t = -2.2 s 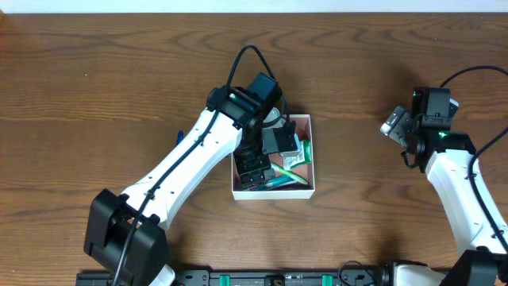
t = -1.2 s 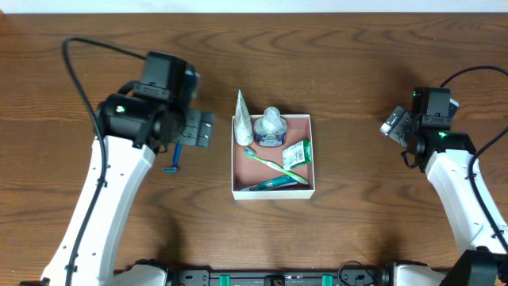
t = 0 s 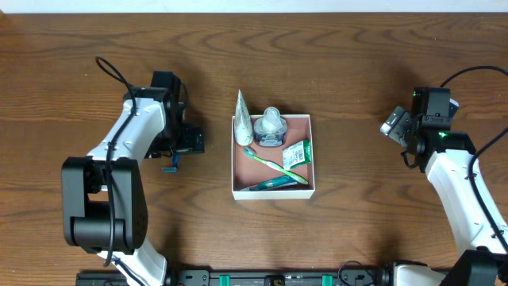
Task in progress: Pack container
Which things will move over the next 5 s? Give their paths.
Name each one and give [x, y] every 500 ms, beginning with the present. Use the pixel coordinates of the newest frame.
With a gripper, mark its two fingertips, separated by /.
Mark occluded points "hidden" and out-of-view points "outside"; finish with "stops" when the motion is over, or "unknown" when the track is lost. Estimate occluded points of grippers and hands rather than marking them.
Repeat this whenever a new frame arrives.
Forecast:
blue disposable razor: [175, 152] [179, 151] [183, 150] [184, 149] [184, 149] [182, 157] [201, 135] [259, 154] [263, 165] [259, 167] [259, 167]
robot's left gripper: [168, 144]/[204, 142] [179, 153]/[200, 151] [189, 153]/[190, 153] [184, 147]/[197, 146] [185, 147]/[197, 145] [188, 151]/[189, 151] [203, 117]/[204, 117] [277, 156]/[278, 157] [275, 145]/[282, 166] [264, 127]/[284, 171] [205, 174]/[232, 225]

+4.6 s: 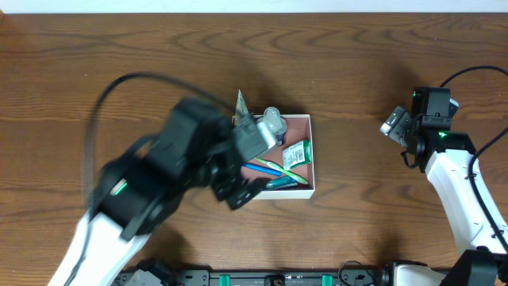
robot's left gripper: [258, 128]/[280, 174] [194, 190]/[221, 240] [159, 151]/[205, 183] [155, 145]/[201, 164] [158, 149]/[201, 166] [151, 150]/[194, 165] stops
robot's right gripper: [398, 122]/[433, 143] [398, 122]/[433, 143] [398, 122]/[433, 143] [398, 122]/[433, 143] [398, 122]/[433, 143] [398, 122]/[433, 143] [398, 122]/[433, 143] [398, 122]/[433, 143] [430, 104]/[468, 132] [460, 128]/[498, 157] [401, 141]/[441, 149]

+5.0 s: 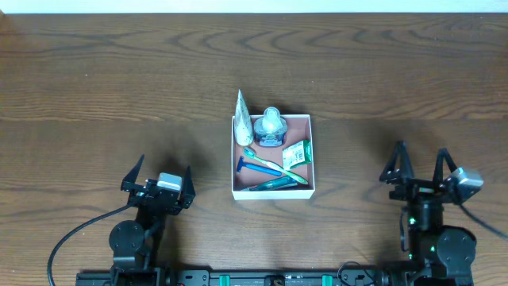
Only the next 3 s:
robot's right gripper: [401, 141]/[441, 149] [377, 153]/[419, 155] [369, 160]/[410, 159] stops

